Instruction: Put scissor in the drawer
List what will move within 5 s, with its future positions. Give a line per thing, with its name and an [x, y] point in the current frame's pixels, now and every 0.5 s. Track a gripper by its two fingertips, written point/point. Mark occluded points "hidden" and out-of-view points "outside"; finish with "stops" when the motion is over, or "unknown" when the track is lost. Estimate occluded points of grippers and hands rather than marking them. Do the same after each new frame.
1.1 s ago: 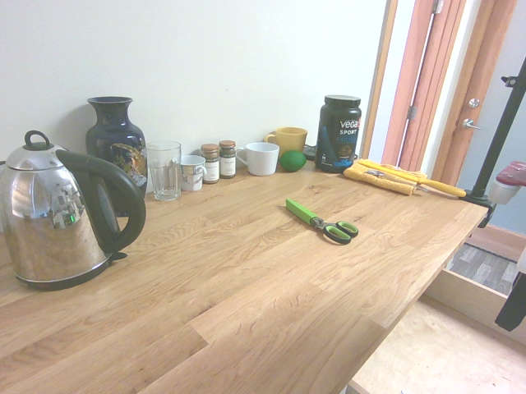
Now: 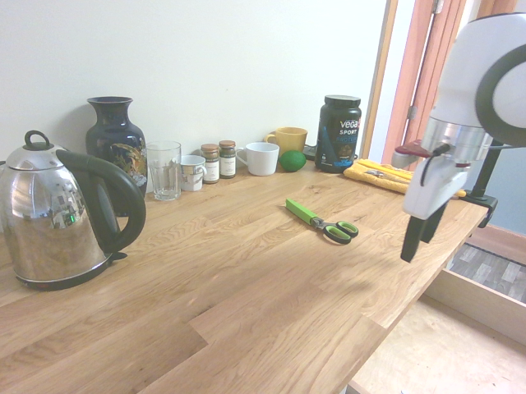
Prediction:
green and black scissors: [323, 223] [323, 223] [323, 223] [323, 223] [323, 223] [323, 223] [323, 223] [325, 225] [328, 225] [336, 210] [372, 195]
robot gripper with black fingers: [406, 259]/[425, 241] [356, 240]/[378, 224] [325, 229]/[348, 214] [309, 229]/[333, 215] [307, 233]/[332, 219] [308, 235]/[332, 221] [311, 237]/[331, 224] [317, 234]/[328, 226] [318, 231]/[327, 225] [324, 215]/[334, 208] [359, 201]/[368, 195]

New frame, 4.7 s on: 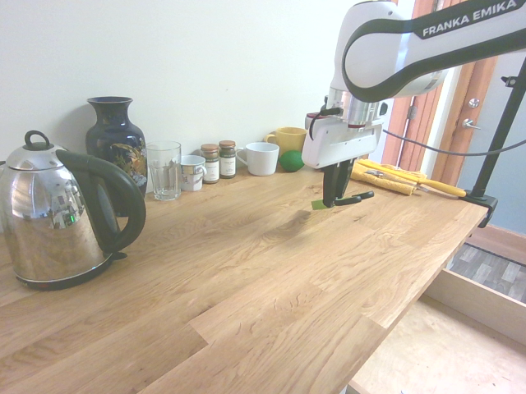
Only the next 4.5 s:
green and black scissors: [341, 201] [393, 191] [461, 202] [518, 258] [519, 317] [508, 348] [501, 372] [491, 377] [475, 380] [467, 383]
robot gripper with black fingers: [328, 206]/[338, 200] [379, 197]/[388, 192] [458, 208]/[465, 202] outside outside [509, 363]/[514, 354] [506, 383]/[512, 373] [495, 389]/[501, 380] [479, 392]/[485, 384] [473, 392]/[478, 386]

